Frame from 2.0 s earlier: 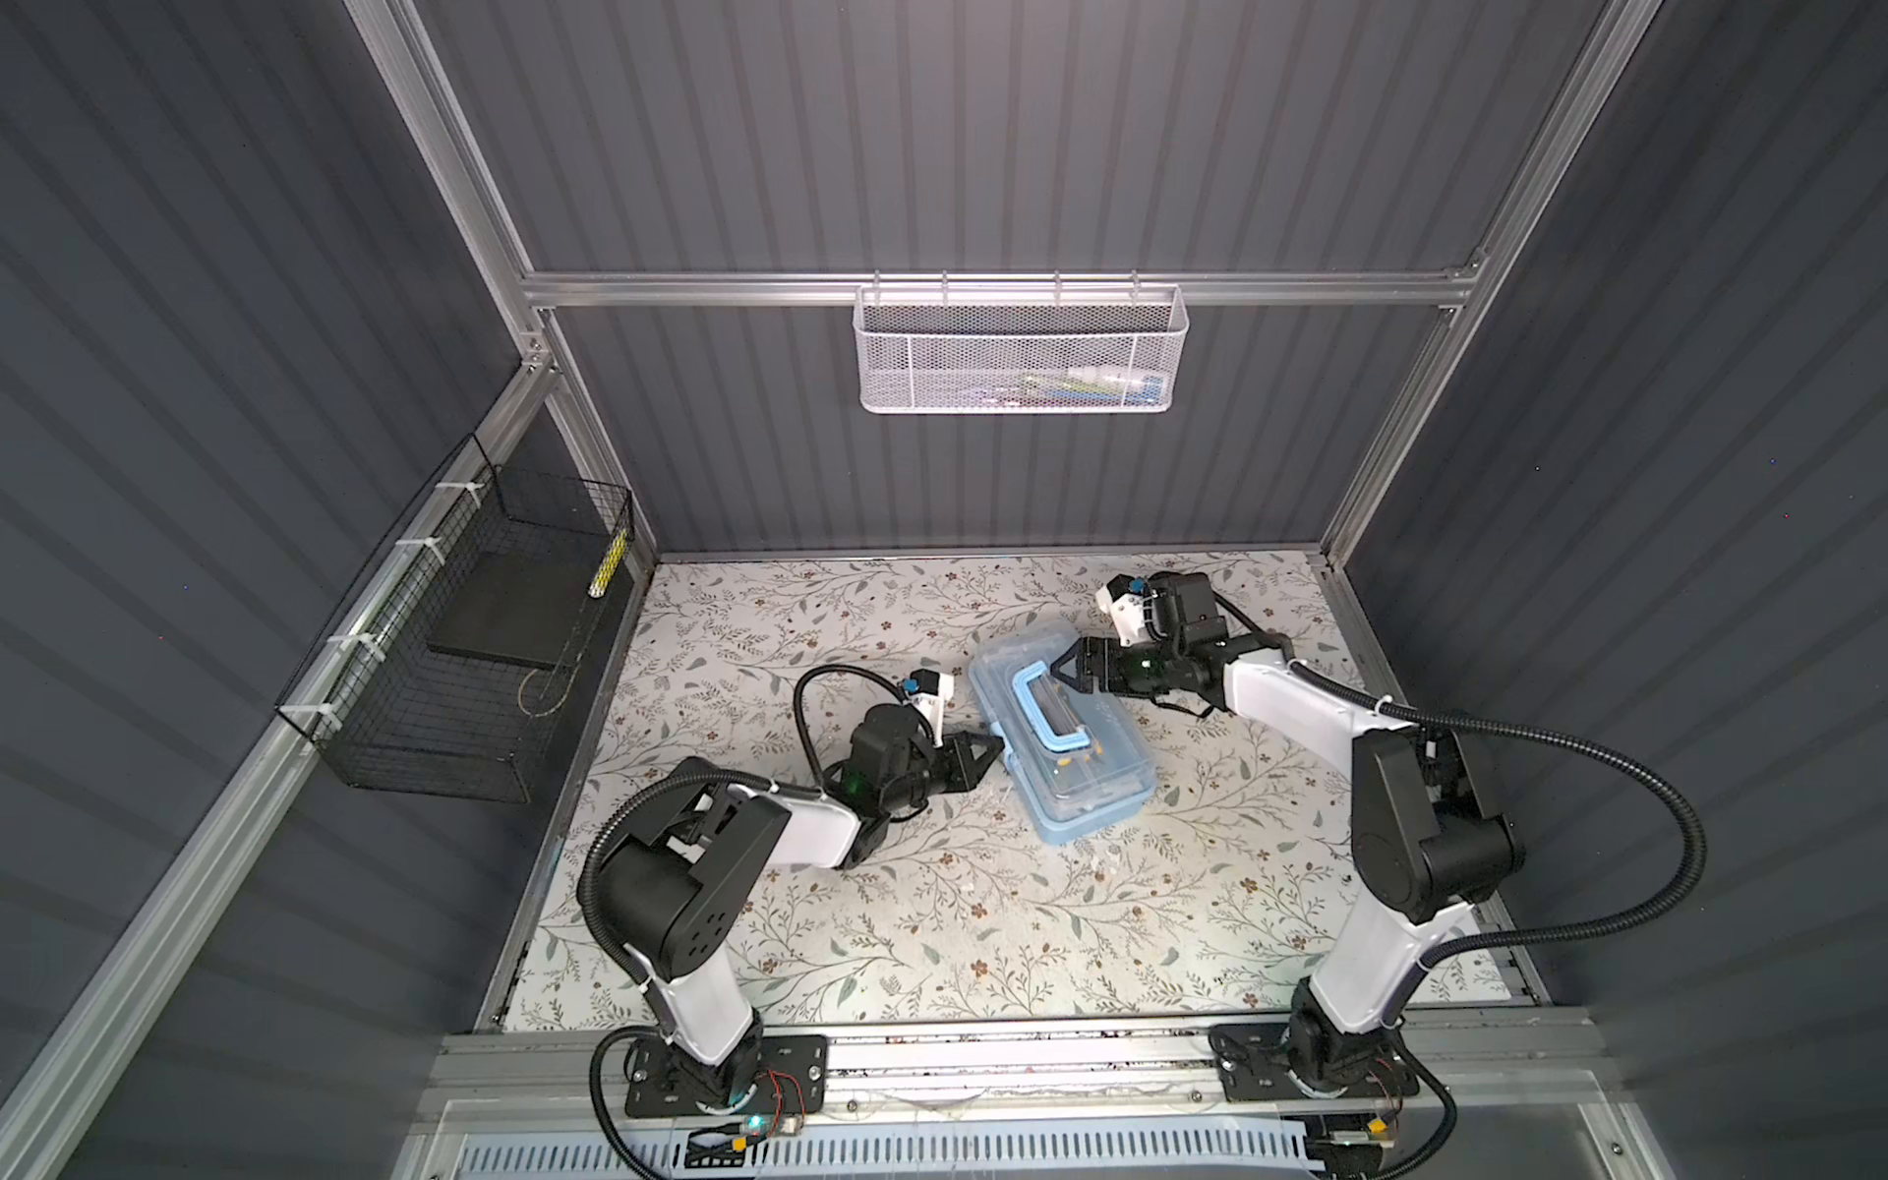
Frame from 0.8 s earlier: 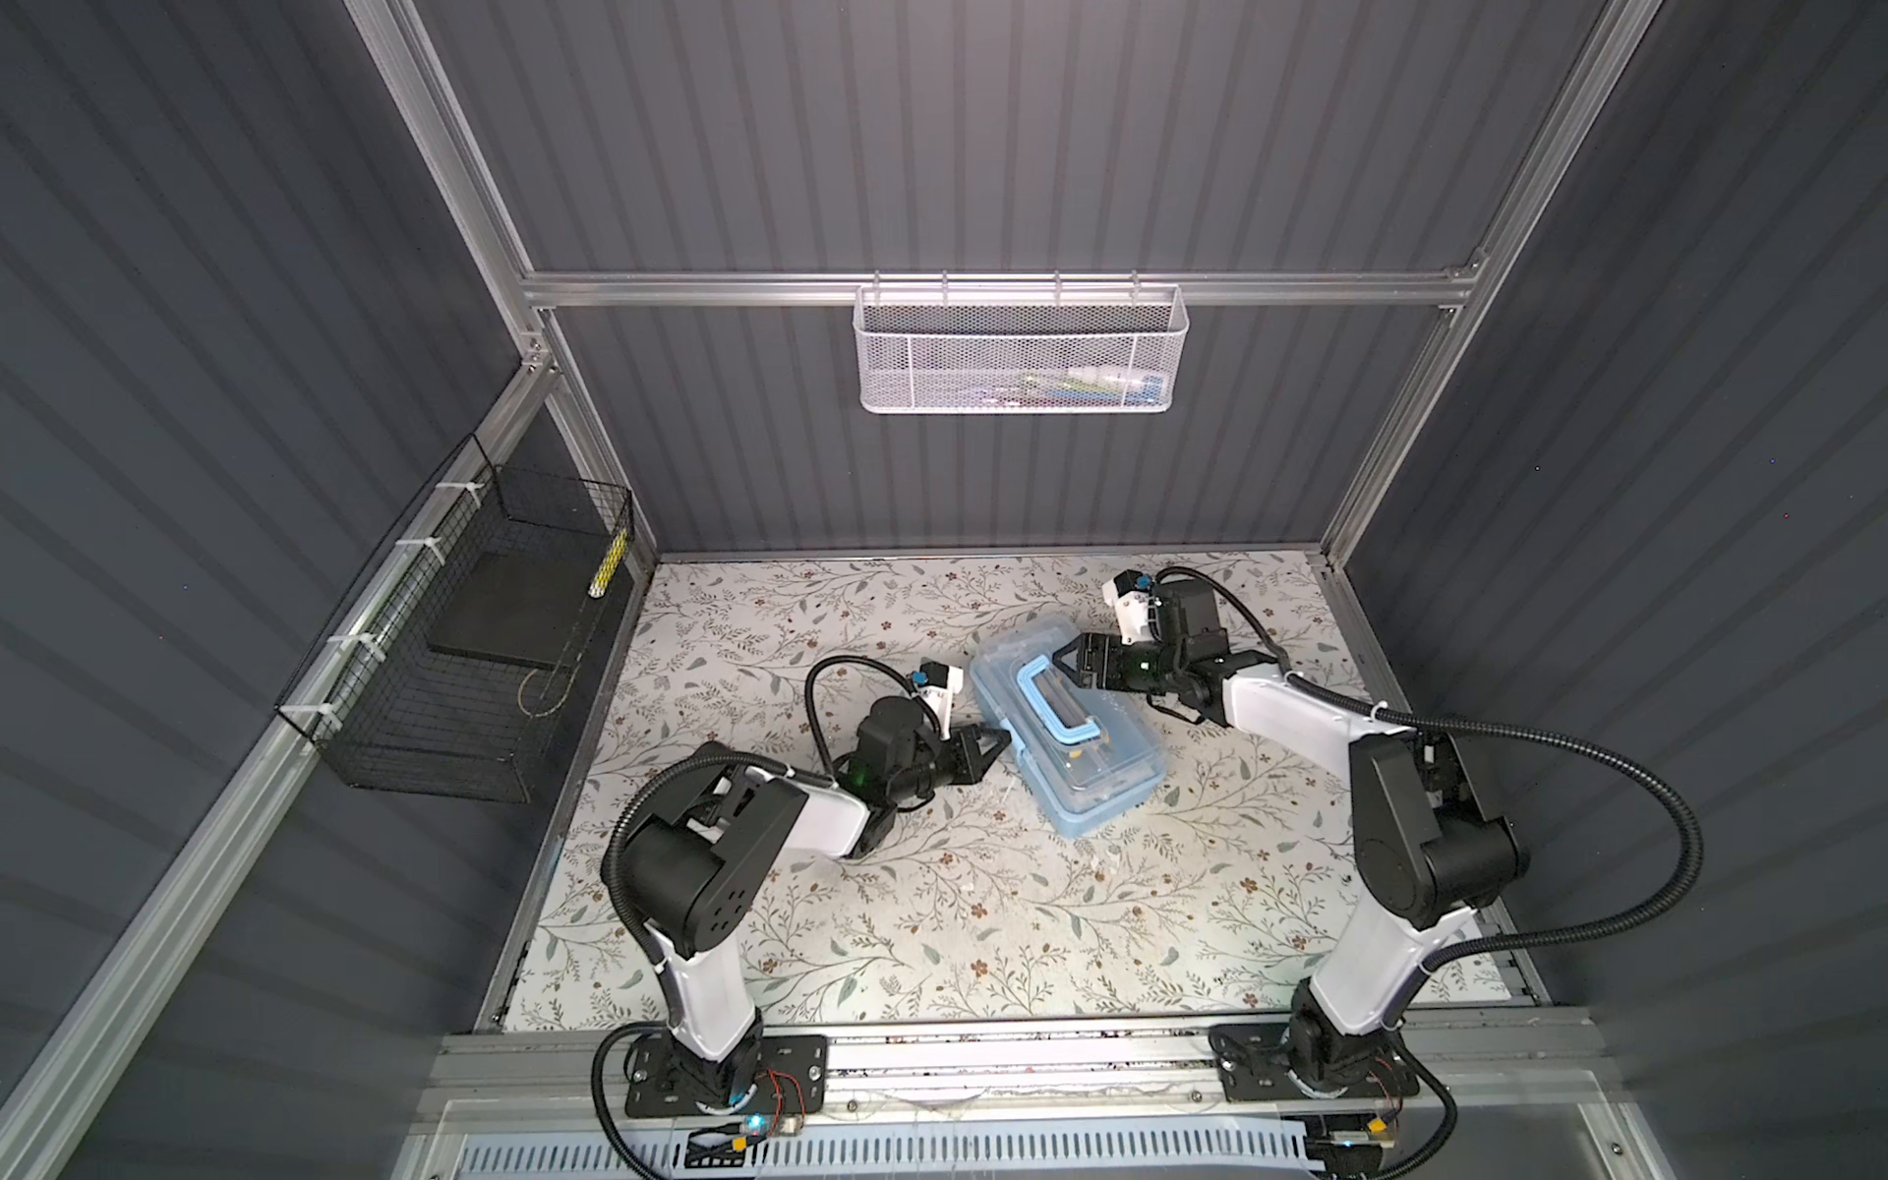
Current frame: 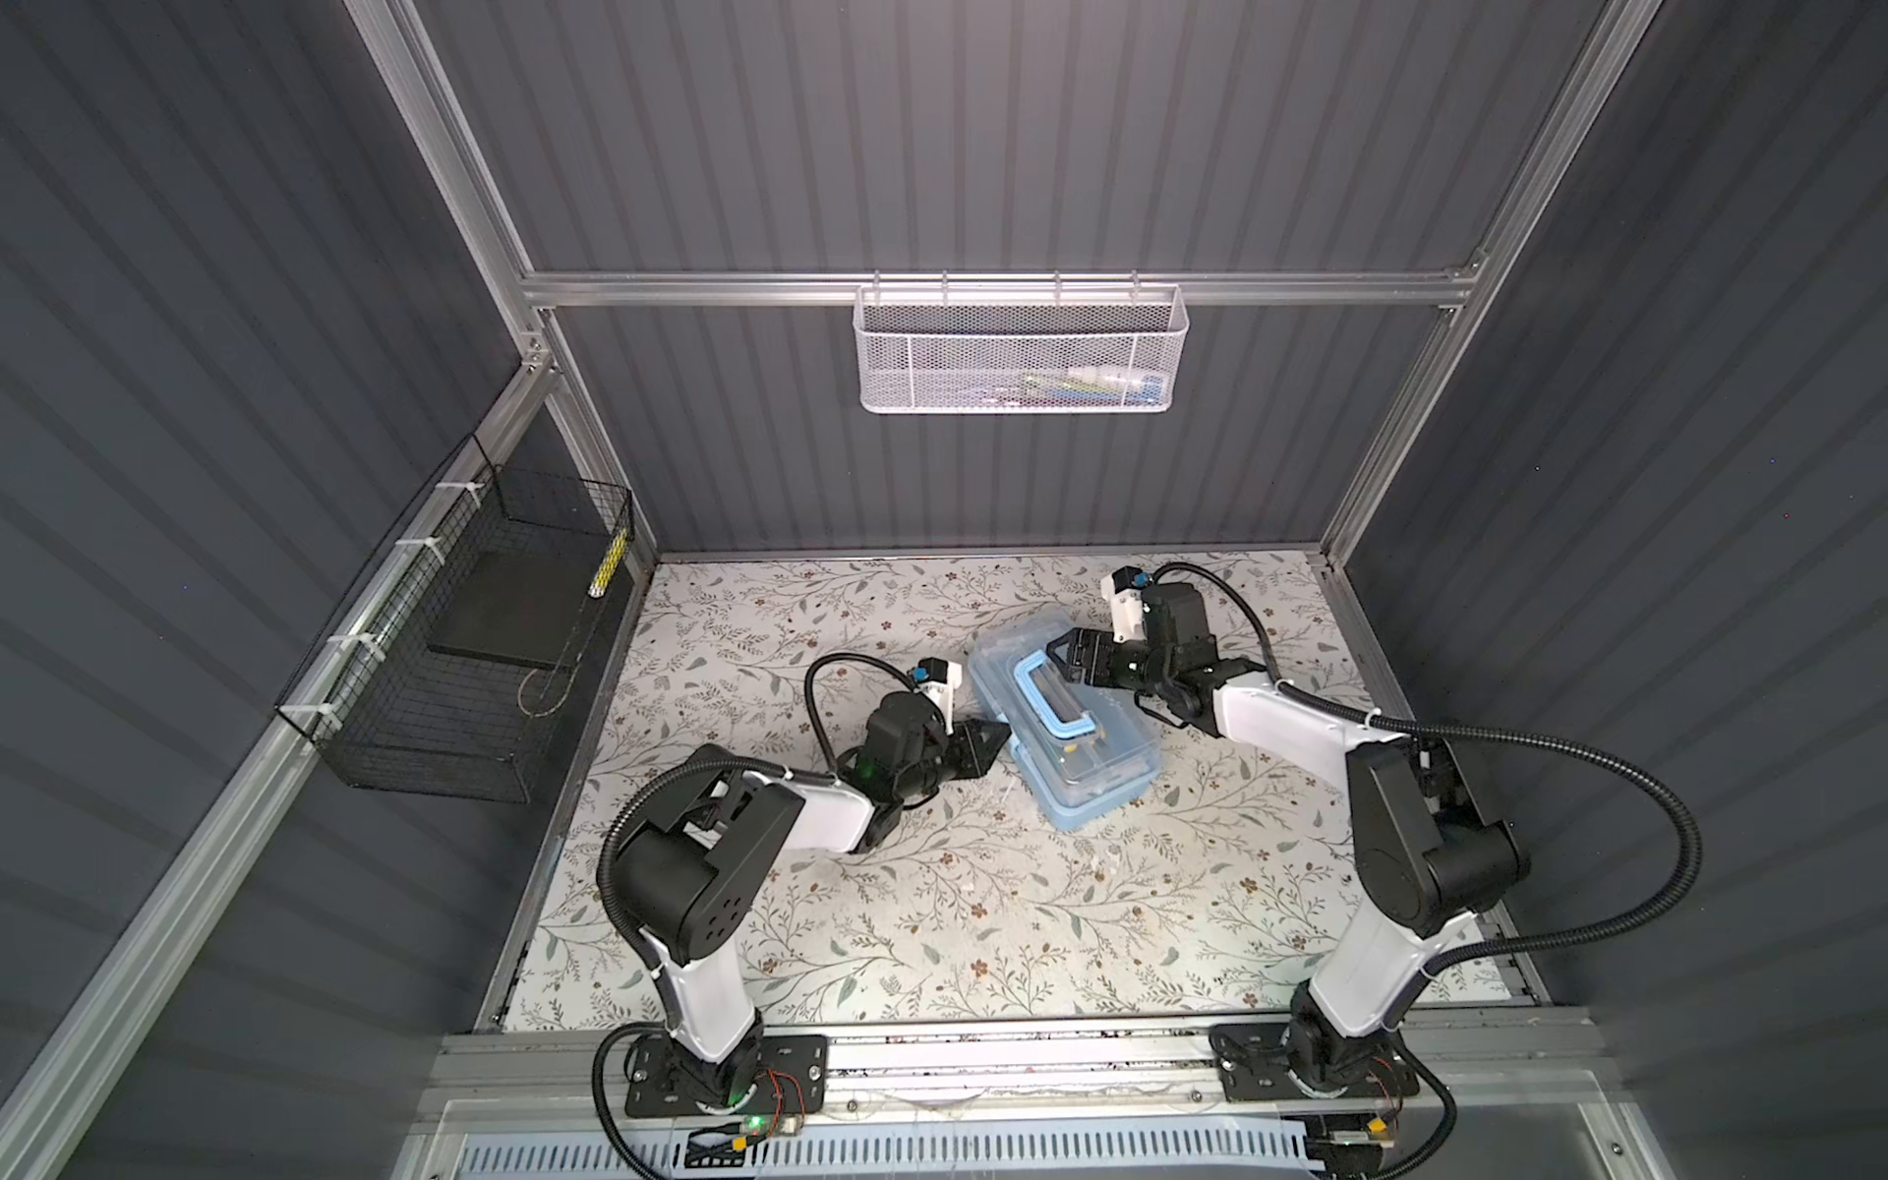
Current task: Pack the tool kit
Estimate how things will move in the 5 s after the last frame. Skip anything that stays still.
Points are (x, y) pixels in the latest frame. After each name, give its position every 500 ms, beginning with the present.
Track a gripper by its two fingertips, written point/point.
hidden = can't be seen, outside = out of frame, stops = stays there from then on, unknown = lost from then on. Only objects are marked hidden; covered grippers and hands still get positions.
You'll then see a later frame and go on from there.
translucent blue toolbox: (1065, 720) (1058, 724) (1058, 724) (1060, 721) (1058, 724) (1047, 735) (1034, 747) (1019, 759) stops
robot's left gripper: (1002, 732)/(1011, 731) (996, 735)/(997, 735) (995, 738)/(996, 738) (997, 738)/(998, 738) (1005, 727)/(1006, 727) (987, 743)/(988, 743) (927, 769)/(971, 762) (905, 756)/(948, 750) (905, 816)/(906, 816) (936, 791)/(937, 790) (948, 786)/(950, 786)
robot's right gripper: (1044, 652)/(1086, 657) (1038, 657)/(1079, 661) (1037, 658)/(1076, 663) (1036, 657)/(1075, 663) (1041, 643)/(1082, 649) (1033, 659)/(1071, 666) (1018, 686)/(1053, 694) (1007, 699)/(1042, 704) stops

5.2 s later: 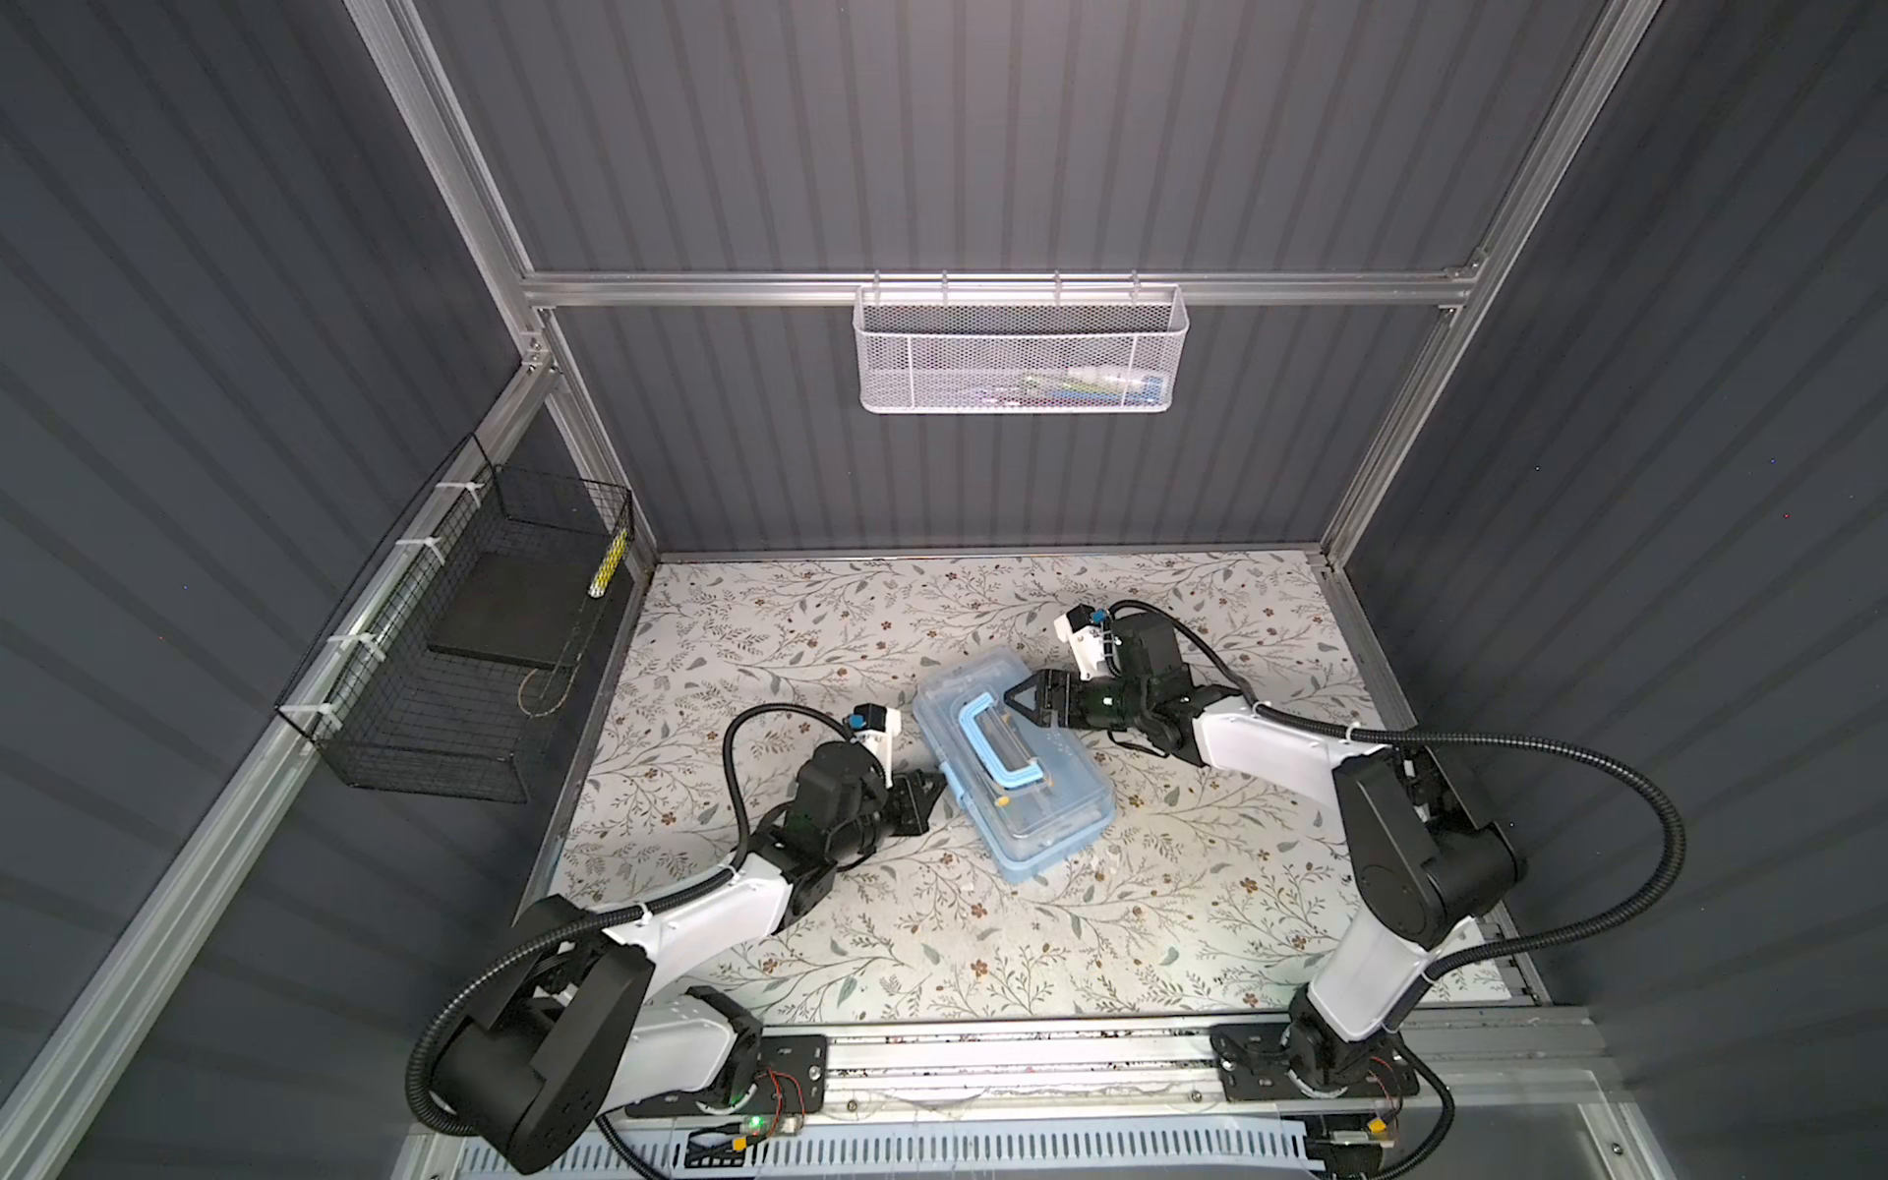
robot's left gripper: (944, 781)/(944, 781) (944, 790)/(945, 790) (947, 792)/(948, 792) (949, 793)/(951, 793) (946, 769)/(947, 769) (922, 757)/(923, 757) (905, 803)/(907, 803) (924, 814)/(926, 814) (924, 817)/(925, 817) (924, 815)/(925, 815) (932, 796)/(934, 796)

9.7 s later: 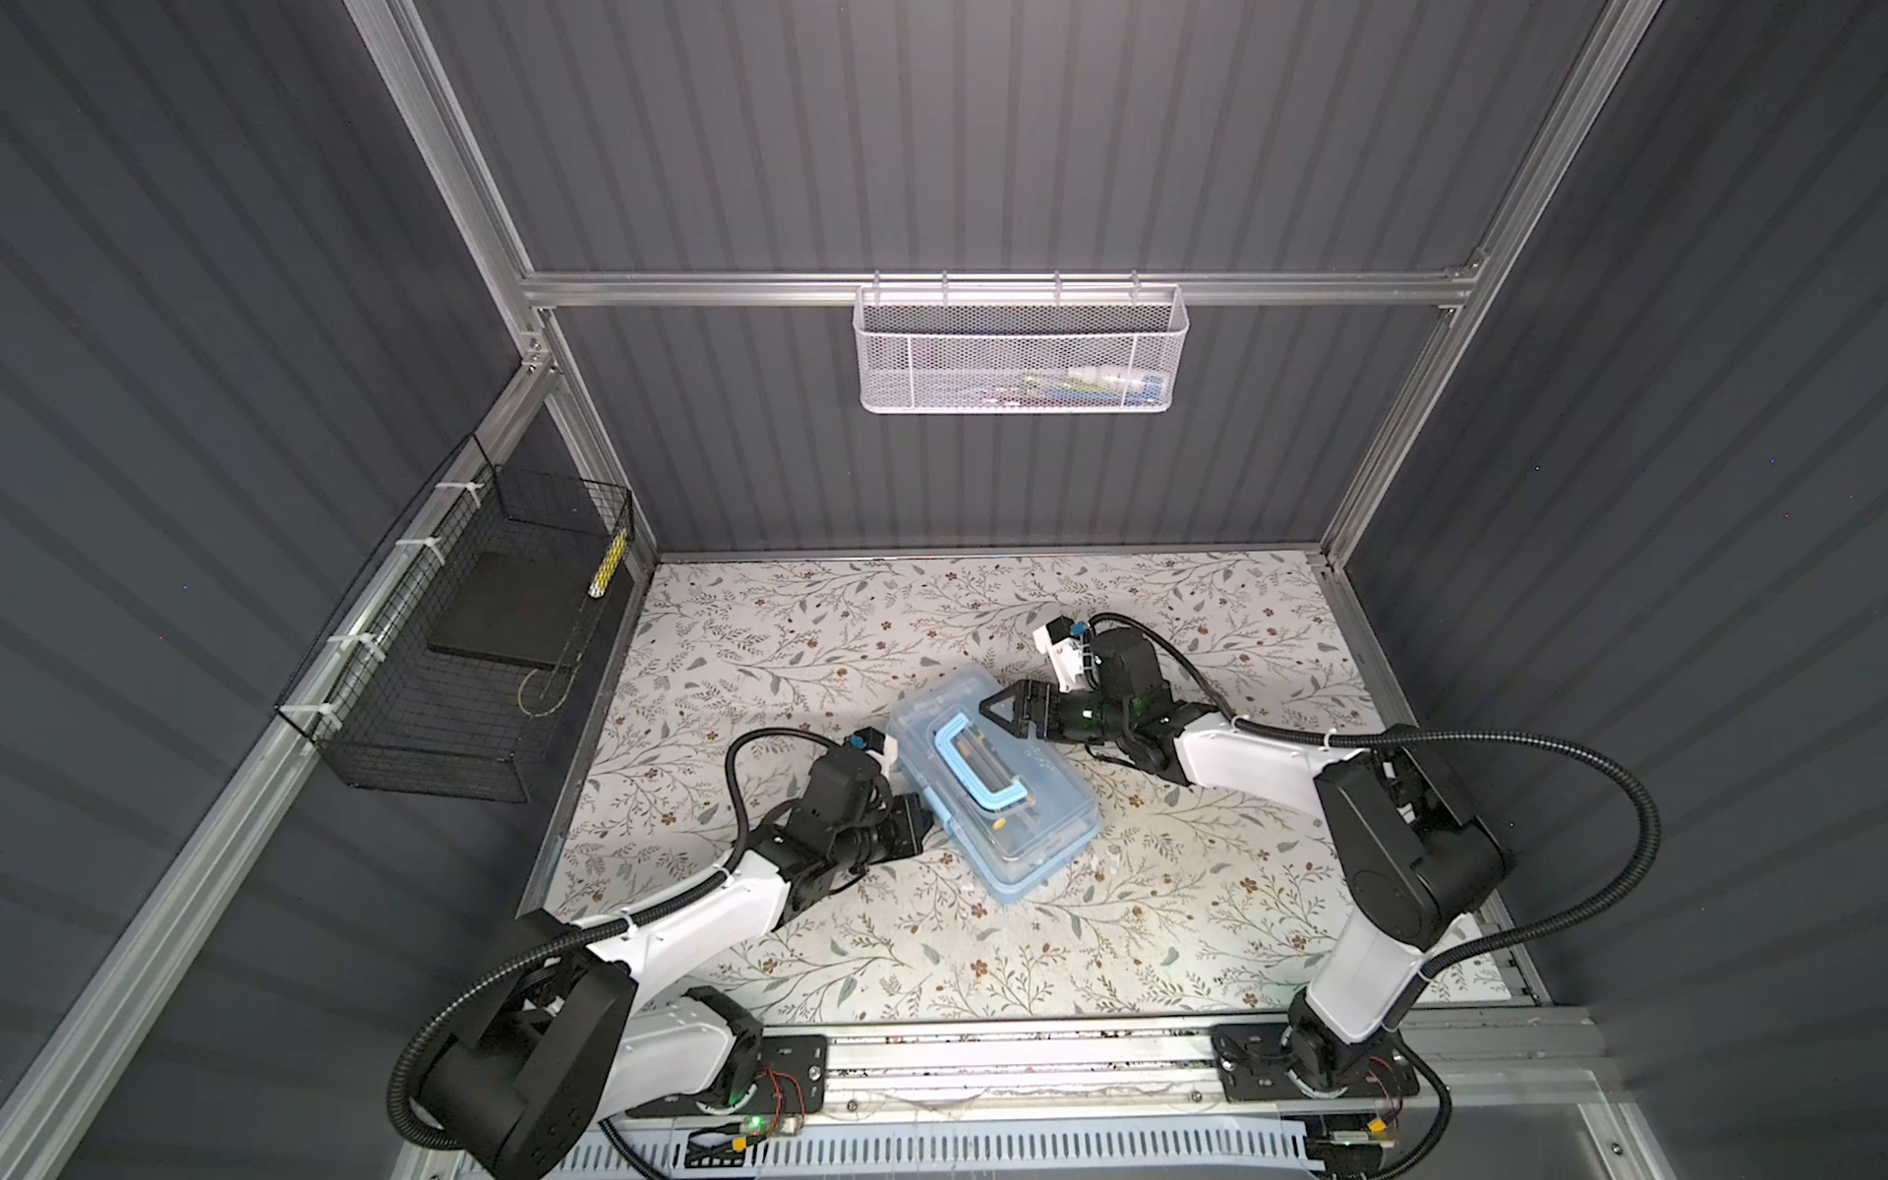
translucent blue toolbox: (994, 782) (997, 782) (997, 782) (999, 778) (1000, 776) (998, 776) (972, 799) (954, 814) stops
robot's left gripper: (934, 819)/(935, 818) (935, 819)/(936, 818) (932, 812)/(933, 812) (934, 802)/(936, 802) (938, 797)/(940, 796) (937, 801)/(941, 800) (909, 739)/(949, 731) (795, 730)/(862, 706) (761, 840)/(828, 803) (858, 852)/(859, 850) (872, 808)/(873, 807)
robot's right gripper: (978, 714)/(1011, 719) (975, 713)/(1009, 717) (974, 711)/(1008, 715) (975, 709)/(1011, 713) (977, 705)/(1015, 708) (975, 707)/(1017, 707) (947, 744)/(982, 741) (959, 757)/(993, 759) (974, 772)/(1007, 766) stops

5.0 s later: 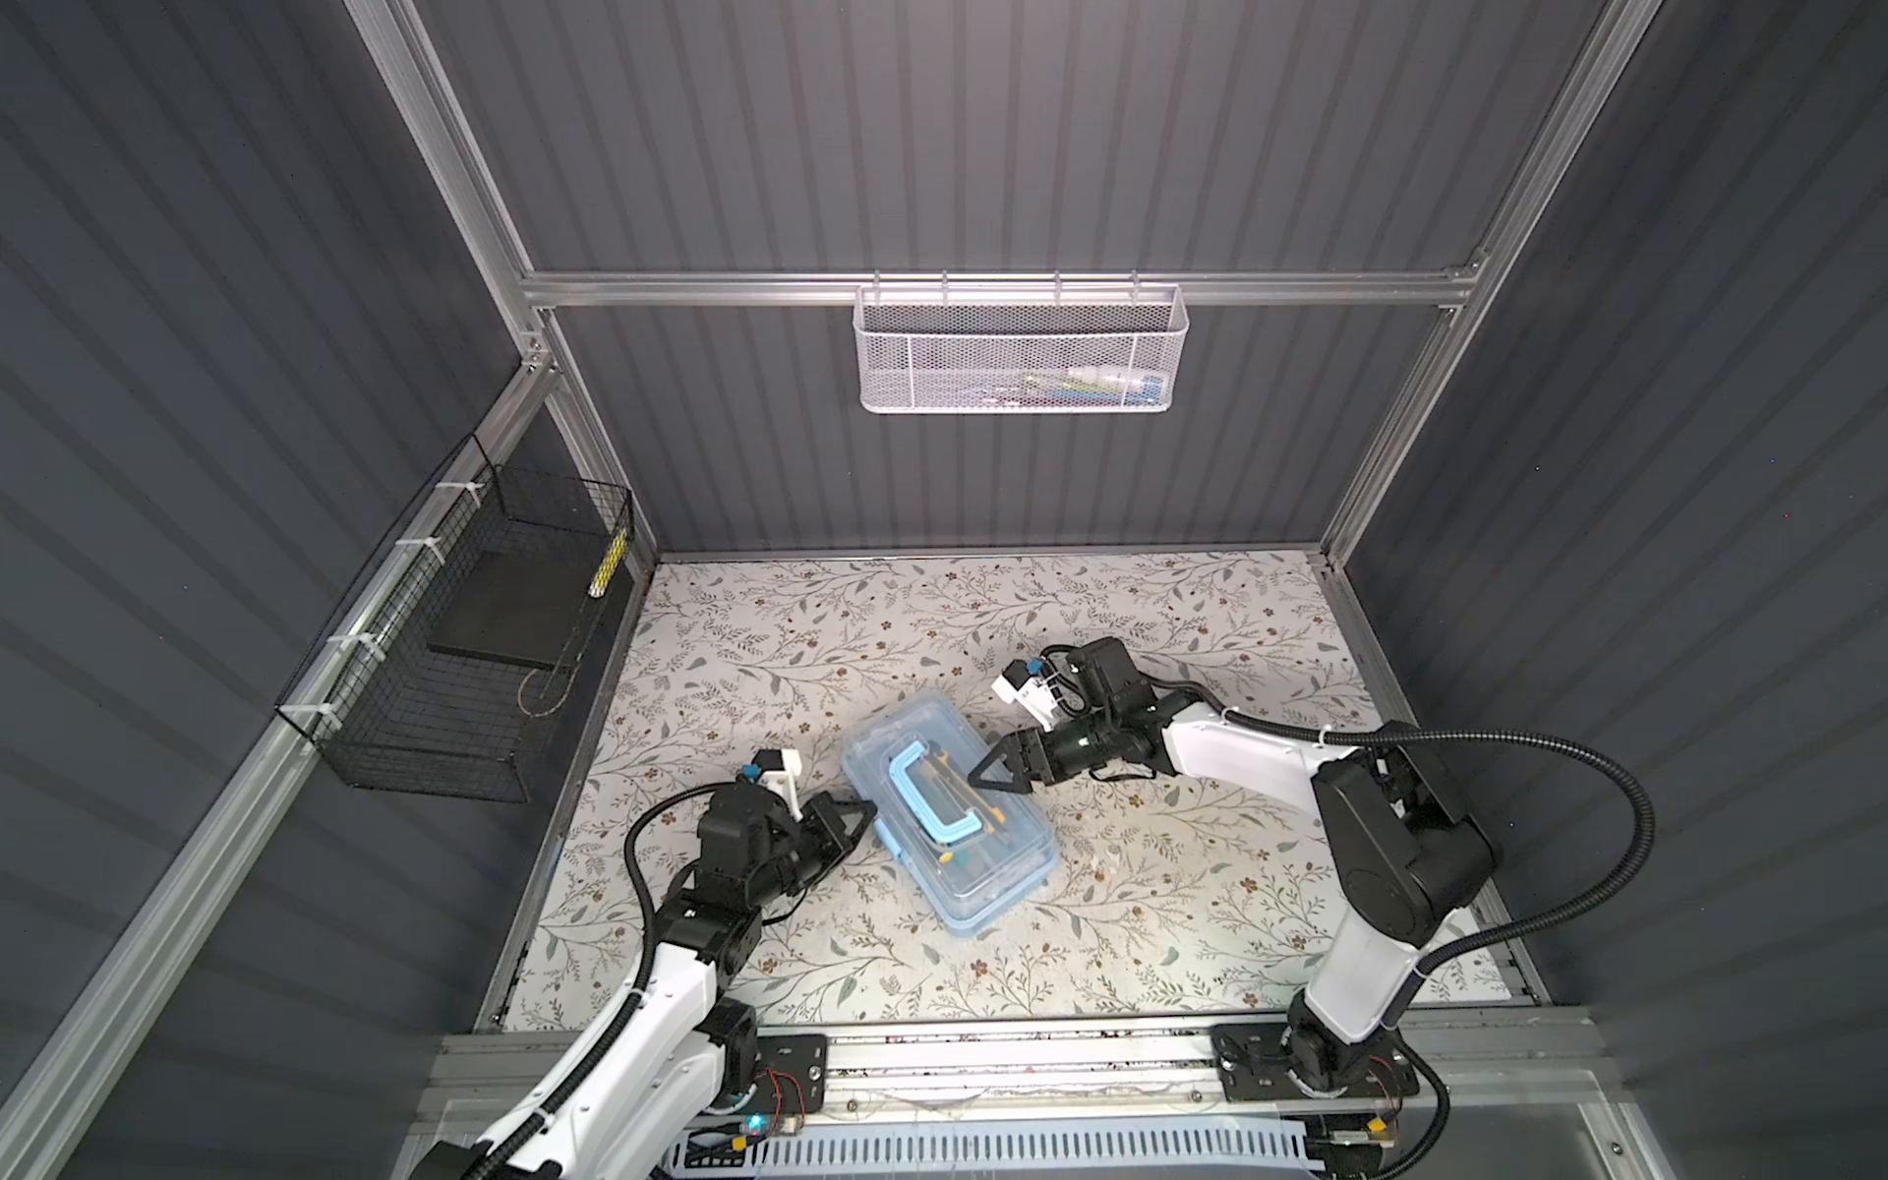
robot's left gripper: (872, 808)/(873, 807) (866, 838)/(866, 837) (874, 834)/(875, 833) (885, 839)/(886, 838) (892, 845)/(893, 844) (891, 840)/(892, 838) (886, 829)/(888, 828) (885, 807)/(886, 806) (888, 786)/(890, 785) (846, 736)/(848, 736) (713, 728)/(788, 706)
robot's right gripper: (972, 782)/(1000, 775) (972, 782)/(999, 775) (971, 781)/(999, 775) (972, 778)/(1000, 774) (972, 775)/(1002, 770) (970, 775)/(1001, 769) (964, 776)/(998, 769) (957, 776)/(994, 768) (970, 766)/(1012, 761) (993, 752)/(1037, 748) (1141, 711)/(1204, 720)

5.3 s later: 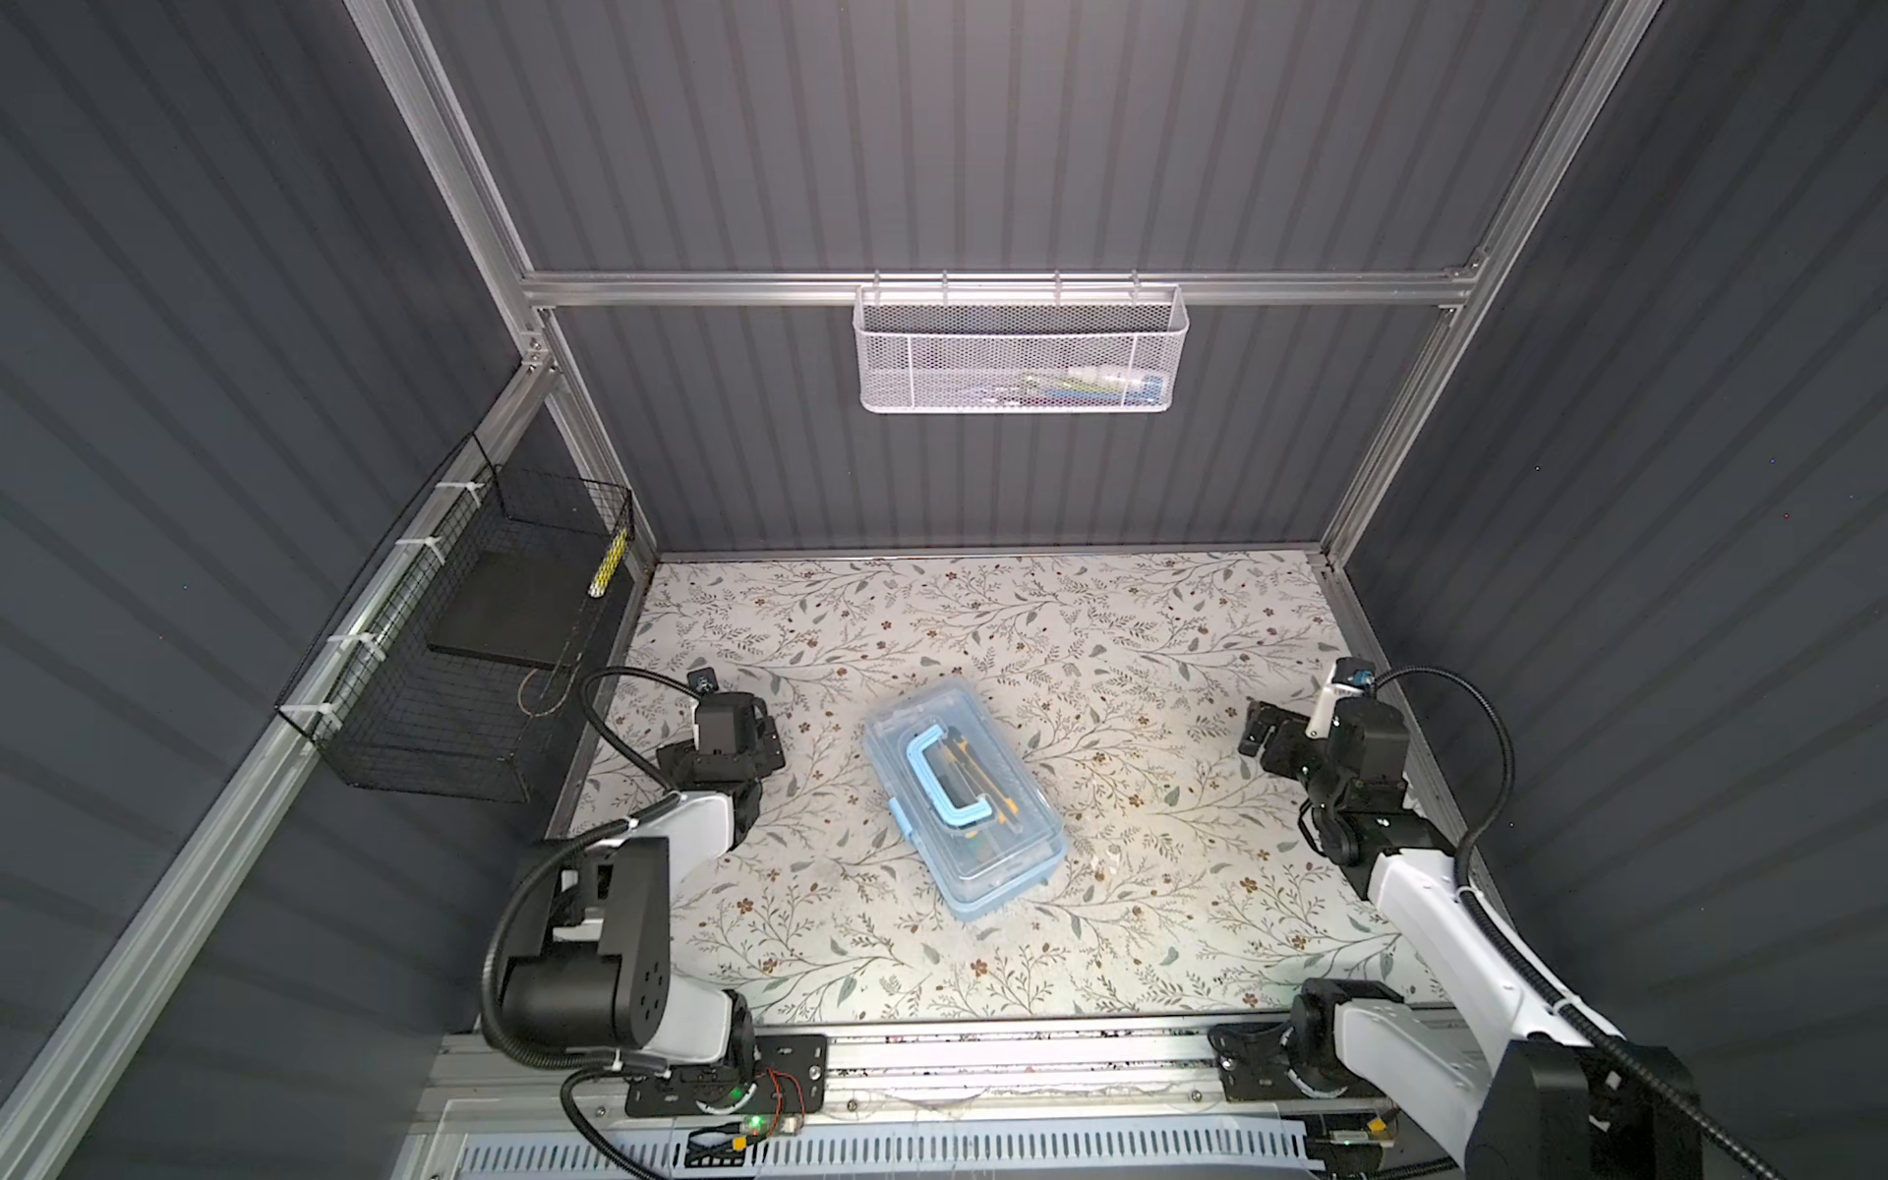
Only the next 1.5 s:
robot's left gripper: (682, 753)/(753, 732) (717, 737)/(786, 725) (731, 725)/(800, 719) (732, 724)/(800, 718)
robot's right gripper: (1253, 707)/(1326, 729) (1243, 710)/(1315, 724) (1225, 696)/(1296, 702) (1224, 697)/(1295, 703)

